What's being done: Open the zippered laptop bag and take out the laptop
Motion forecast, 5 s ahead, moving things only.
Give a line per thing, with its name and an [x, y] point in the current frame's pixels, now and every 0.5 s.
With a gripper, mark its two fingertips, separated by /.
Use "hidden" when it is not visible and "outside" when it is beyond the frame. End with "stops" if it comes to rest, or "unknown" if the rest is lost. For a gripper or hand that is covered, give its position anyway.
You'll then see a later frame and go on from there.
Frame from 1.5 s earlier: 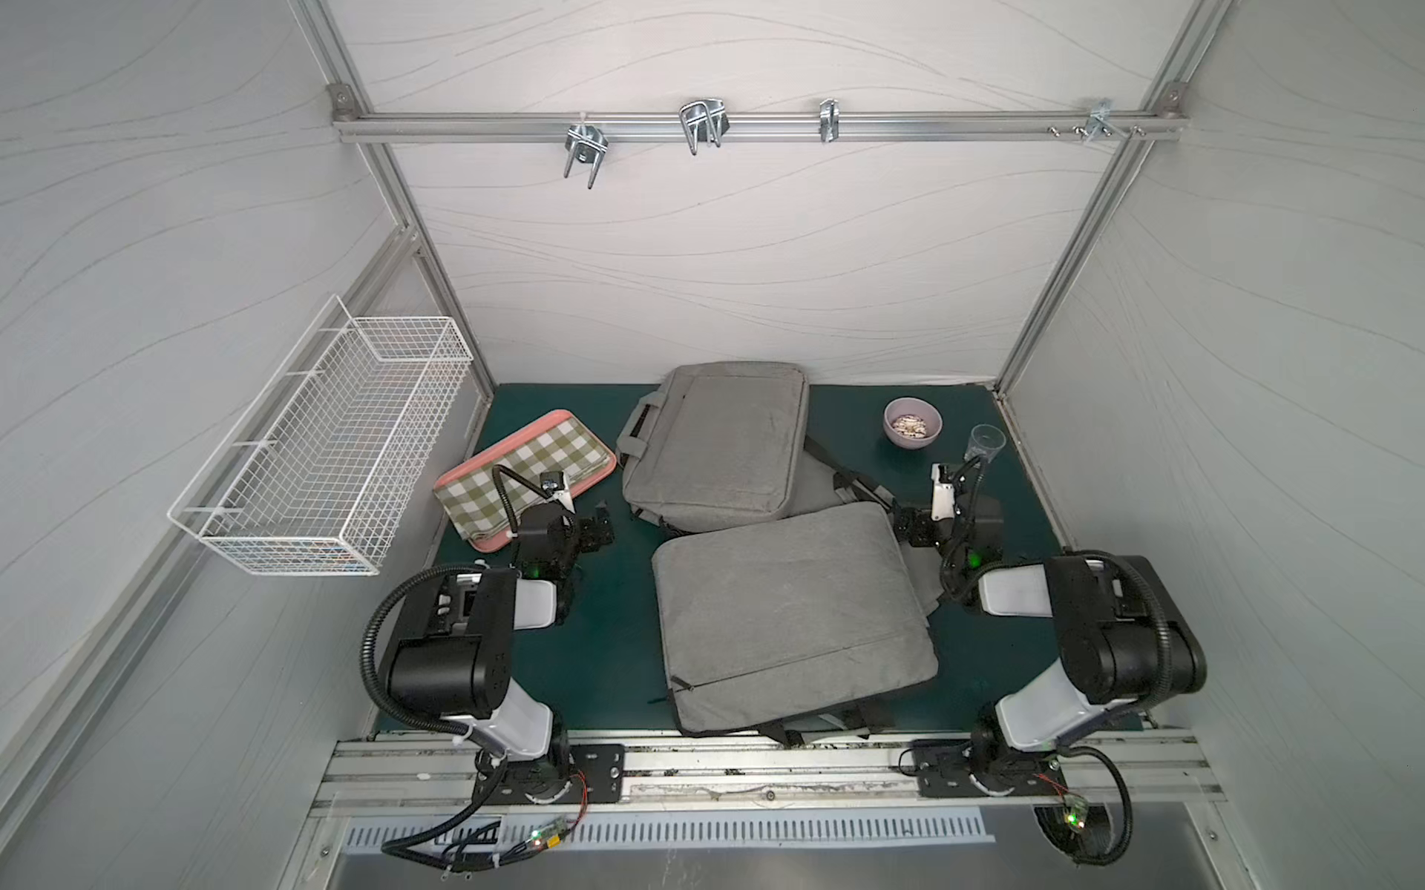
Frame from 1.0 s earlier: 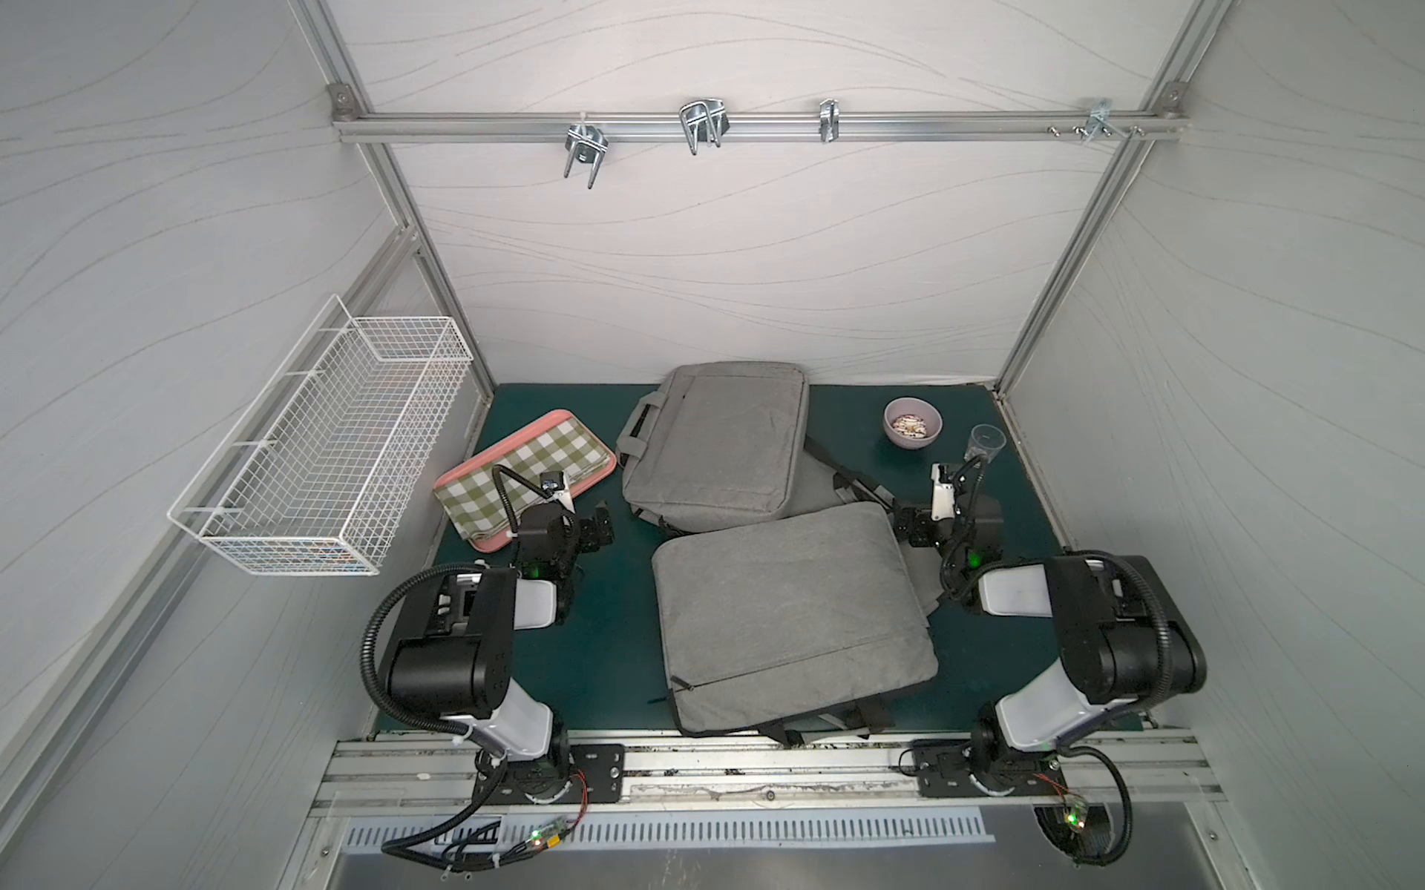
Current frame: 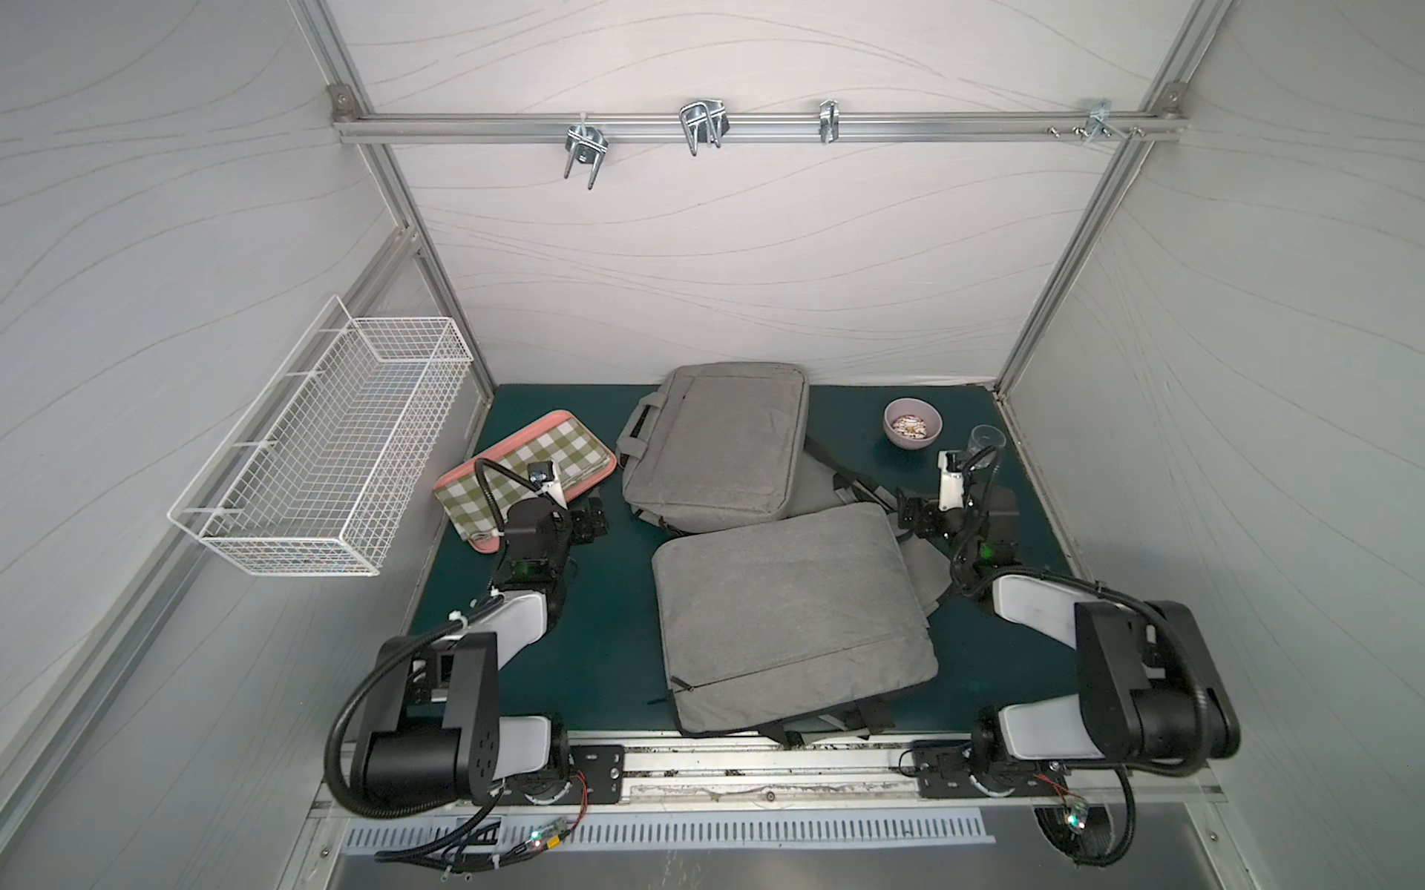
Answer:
robot's left gripper: [547, 496]/[599, 491] [575, 457]/[618, 449] [612, 476]/[646, 464] [628, 489]/[653, 478] [645, 479]/[645, 479] [648, 472]/[648, 472] [654, 475]/[654, 475] [662, 479]/[662, 479] [697, 503]/[700, 501] [728, 508]/[738, 502] [724, 518]/[749, 507]
robot's right gripper: [897, 489]/[946, 486] [869, 477]/[912, 462] [839, 529]/[875, 522] [857, 539]/[898, 544] [857, 547]/[893, 552] [827, 494]/[861, 499] [779, 486]/[807, 497] [792, 477]/[795, 478] [805, 447]/[808, 447] [794, 411]/[815, 409] [808, 415]/[848, 427]

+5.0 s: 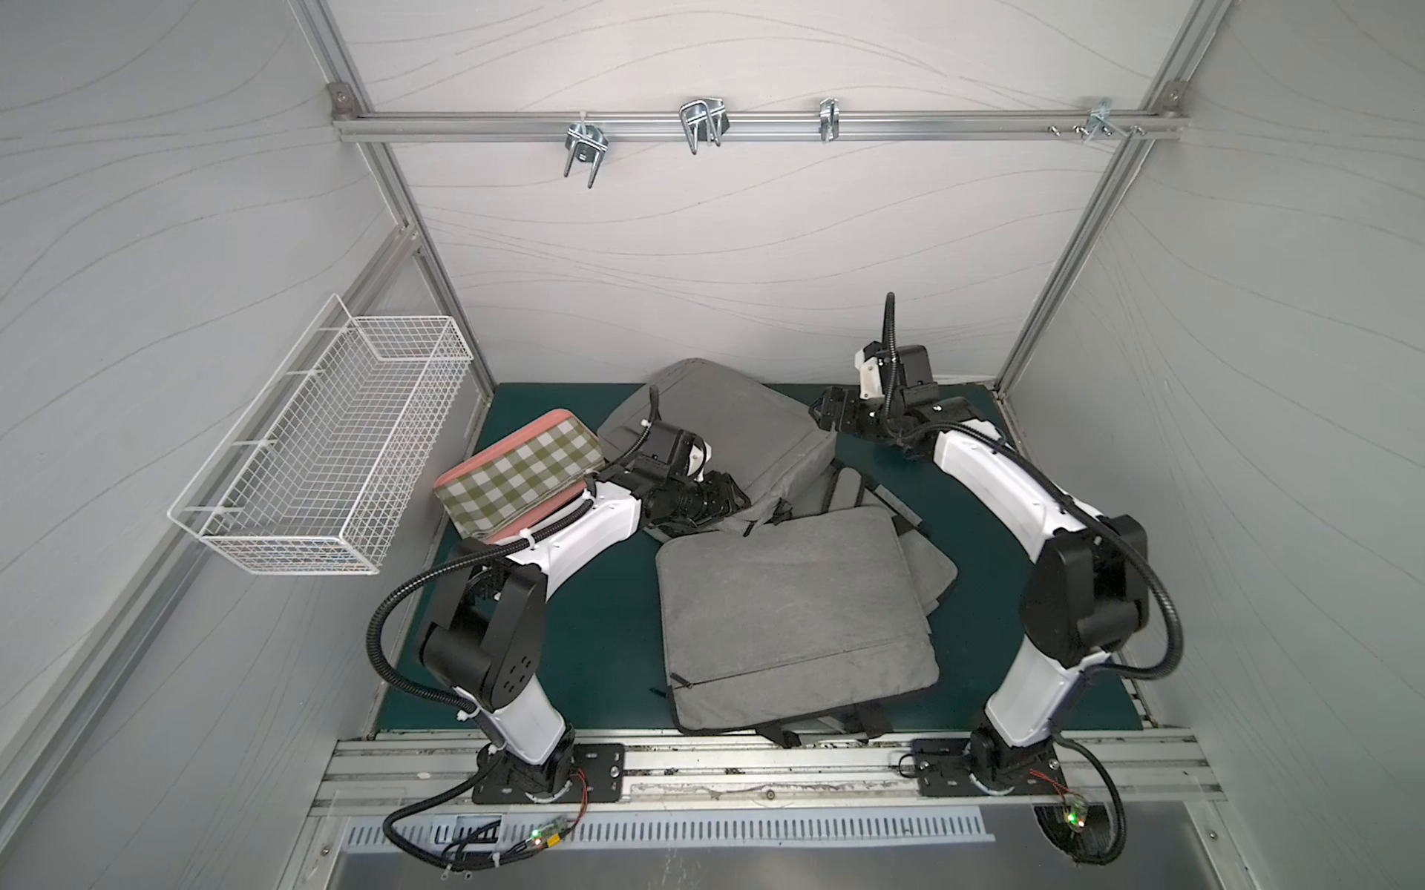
robot's left gripper: [726, 517]/[750, 506] [641, 488]/[668, 470] [611, 472]/[635, 454] [618, 460]/[629, 452] [628, 459]/[628, 459] [648, 469]/[648, 469] [654, 478]/[654, 478] [642, 478]/[651, 472] [648, 465]/[672, 456] [734, 468]/[761, 479] [743, 478]/[764, 500]
robot's right gripper: [809, 410]/[849, 420] [761, 473]/[796, 494] [741, 494]/[770, 514] [749, 499]/[758, 506] [769, 491]/[771, 492] [804, 454]/[805, 455] [808, 444]/[809, 445] [811, 437]/[825, 443] [832, 449]/[861, 455] [861, 484]/[892, 488] [854, 502]/[886, 501]

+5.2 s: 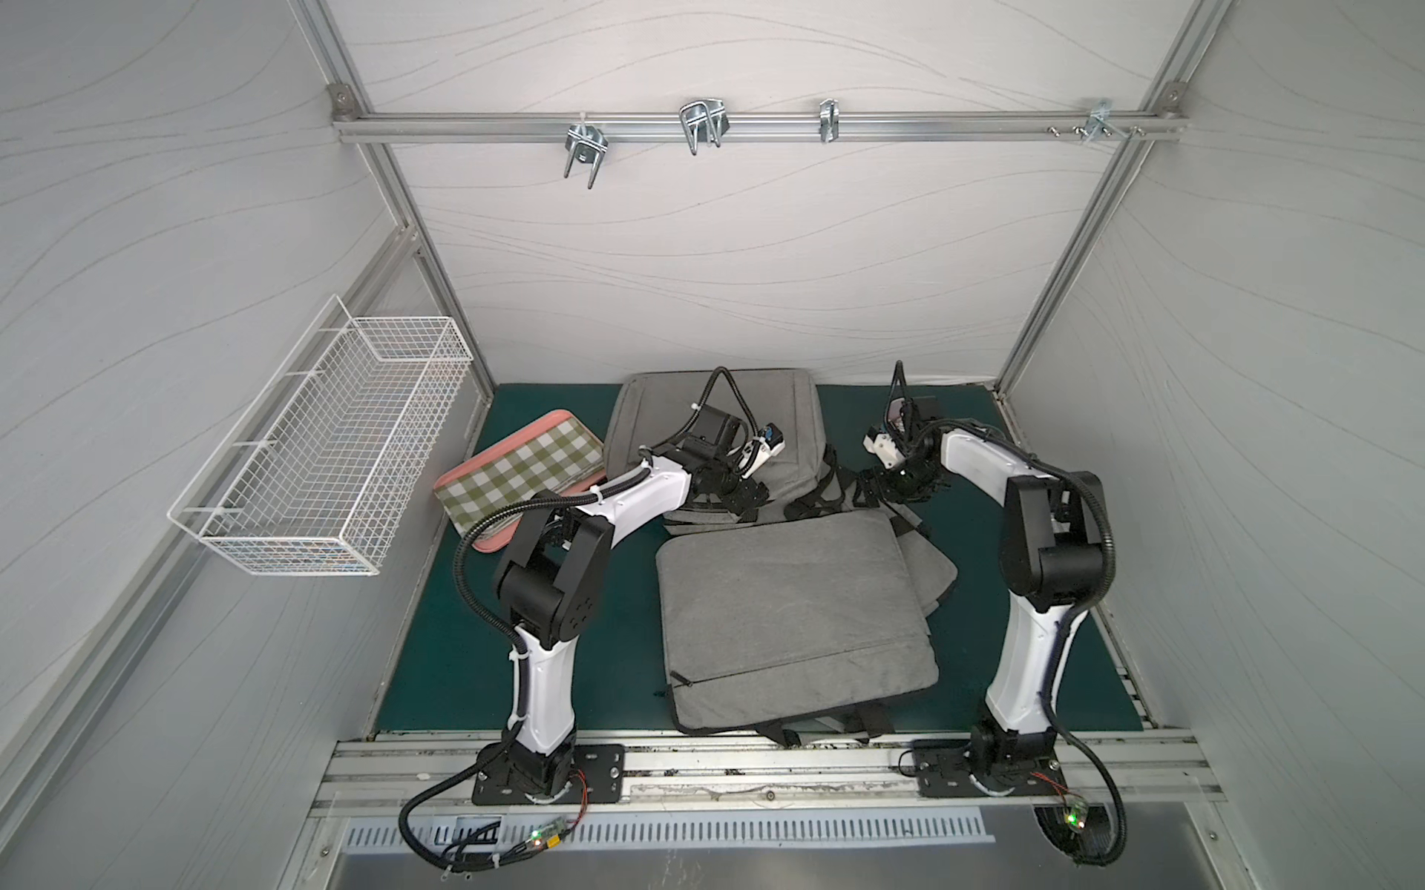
large grey fabric bag: [797, 619] [795, 619] [792, 620] [796, 620] [824, 619] [852, 617] [857, 616] [857, 616] [859, 618] [871, 617] [907, 604]
robot's right gripper: [855, 502]/[889, 499] [855, 507]/[882, 504] [861, 513]/[869, 511] [879, 517]/[880, 517] [949, 543]/[950, 544] [989, 557]/[1002, 559] [931, 505]/[964, 497] [839, 531]/[859, 512] [827, 532]/[837, 522] [846, 521]/[848, 520] [924, 513]/[927, 513]

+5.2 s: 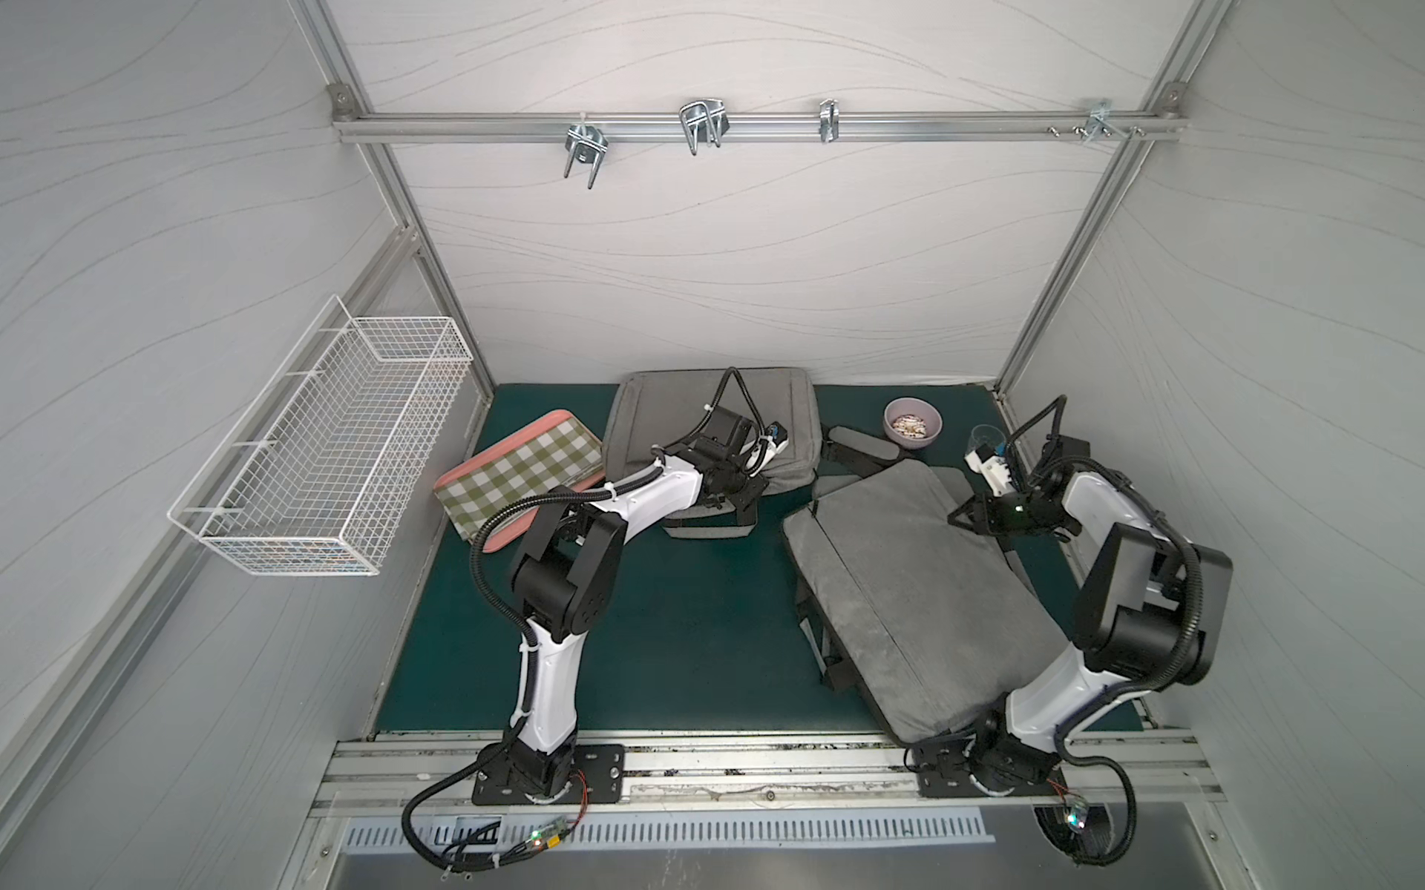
robot's left gripper: [755, 479]/[757, 480] [754, 480]/[757, 482] [753, 479]/[756, 482] [749, 476]/[753, 480] [731, 464]/[744, 474] [773, 515]/[790, 521] [772, 494]/[794, 505] [758, 475]/[778, 493] [771, 494]/[772, 495] stops
robot's right gripper: [949, 519]/[951, 519] [939, 479]/[965, 477] [829, 440]/[853, 447] [804, 445]/[814, 451] [803, 452]/[804, 453] [795, 453]/[795, 453] [793, 456]/[793, 456] [792, 458]/[792, 458] [790, 458]/[792, 459] [792, 450]/[807, 458] [790, 511]/[800, 504]

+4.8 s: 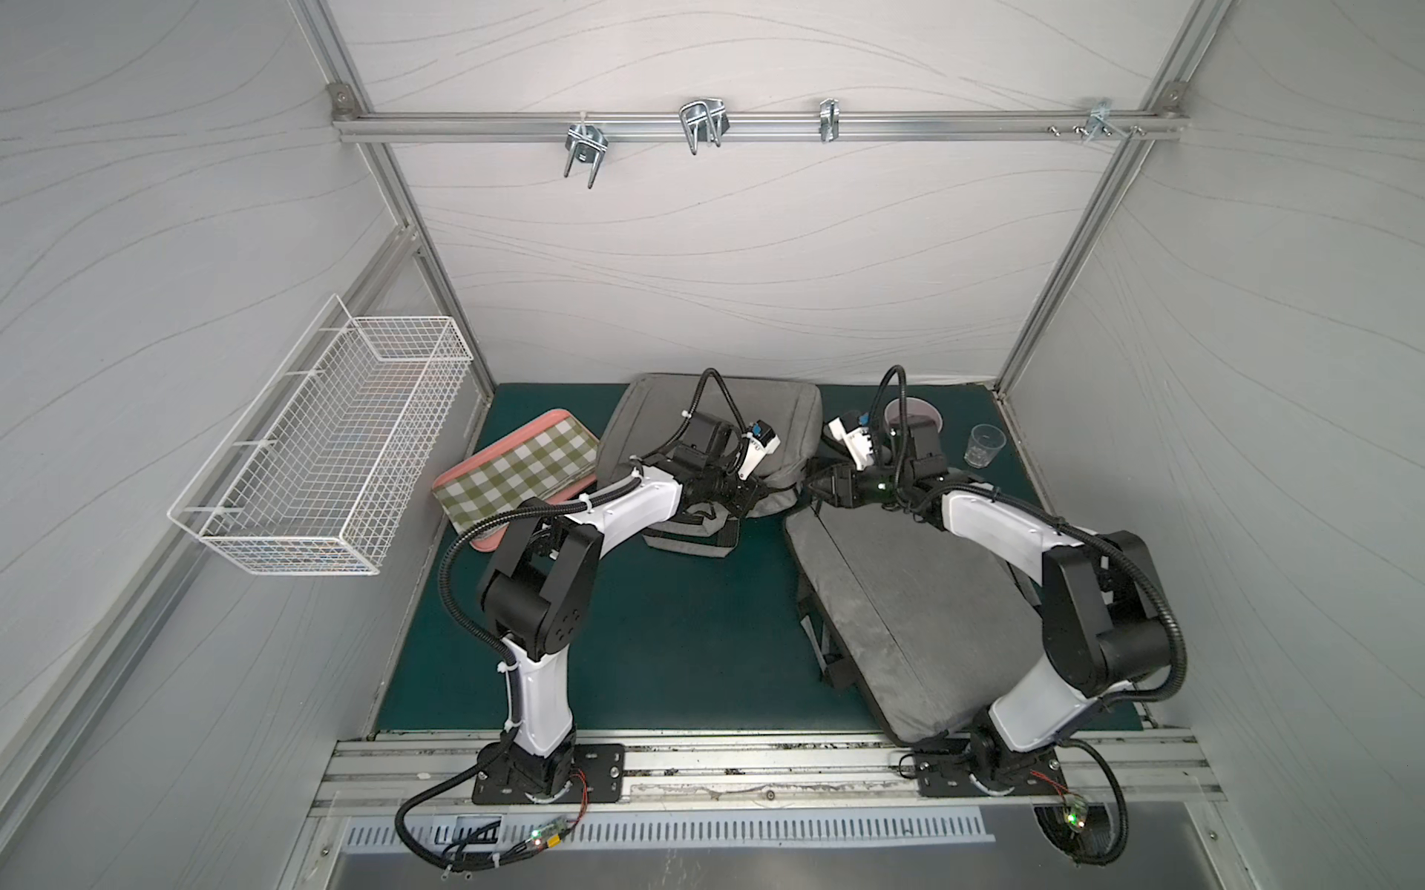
robot's right gripper: [801, 486]/[811, 484] [786, 507]/[795, 498] [792, 502]/[800, 492] [790, 492]/[801, 480] [788, 487]/[790, 484] [793, 491]/[793, 490] [794, 497]/[795, 495] [796, 497]/[796, 497] [790, 502]/[791, 502] [775, 506]/[775, 506] [794, 497]/[807, 490]

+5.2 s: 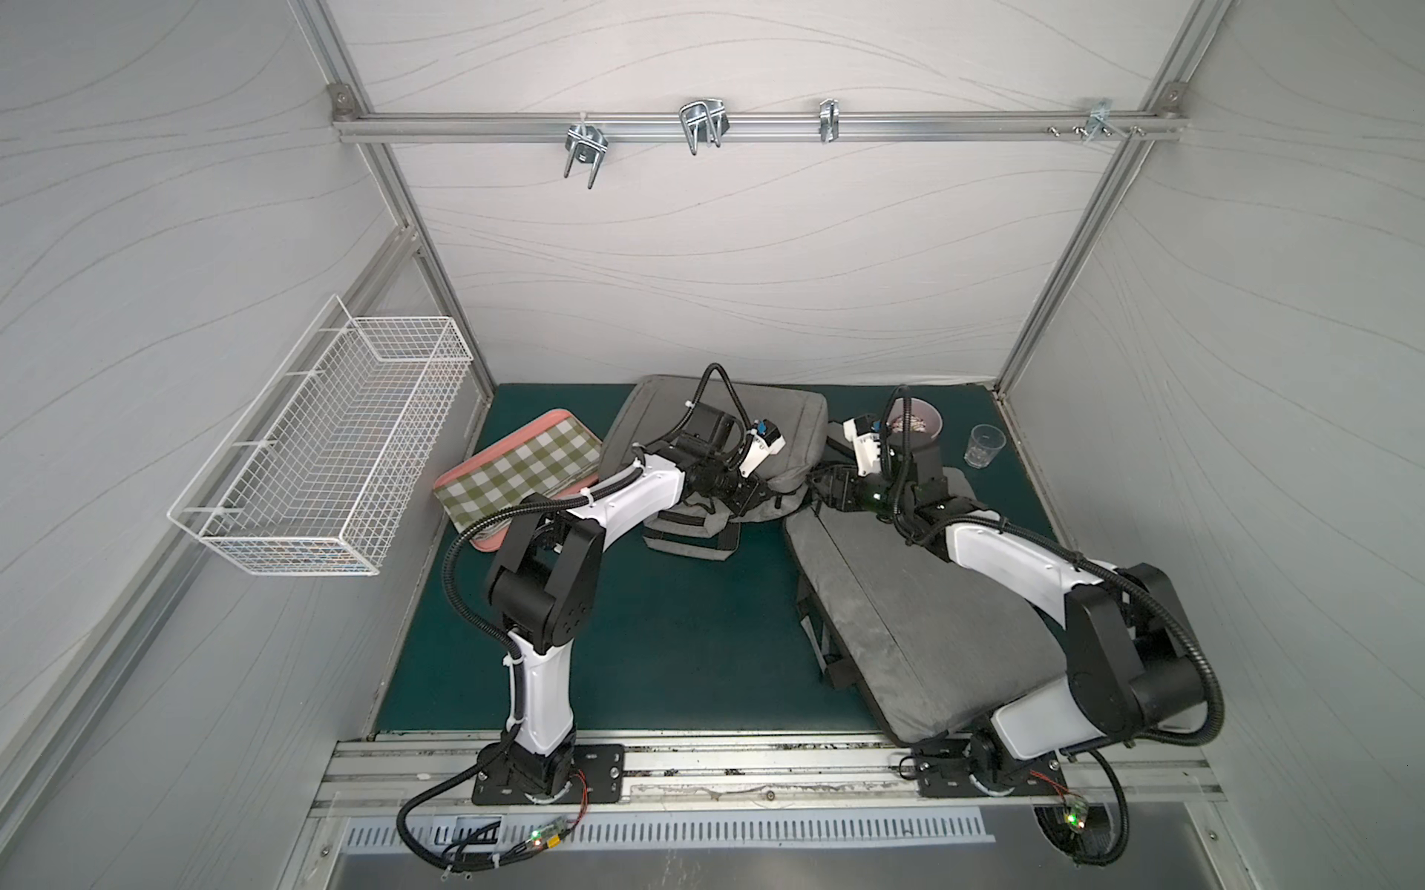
robot's left gripper: [769, 494]/[770, 494] [768, 496]/[770, 497] [755, 487]/[767, 497] [774, 525]/[782, 531] [777, 505]/[786, 511] [788, 505]/[788, 506] [771, 508]/[771, 508] [716, 514]/[716, 514] [657, 509]/[657, 509] [608, 480]/[608, 480] [603, 473]/[612, 475]
robot's right gripper: [805, 479]/[822, 479] [787, 479]/[798, 488] [790, 486]/[791, 486] [788, 486]/[789, 486] [792, 483]/[793, 483] [792, 482]/[793, 483] [798, 481]/[799, 481] [806, 477]/[807, 478] [816, 476]/[817, 477] stops

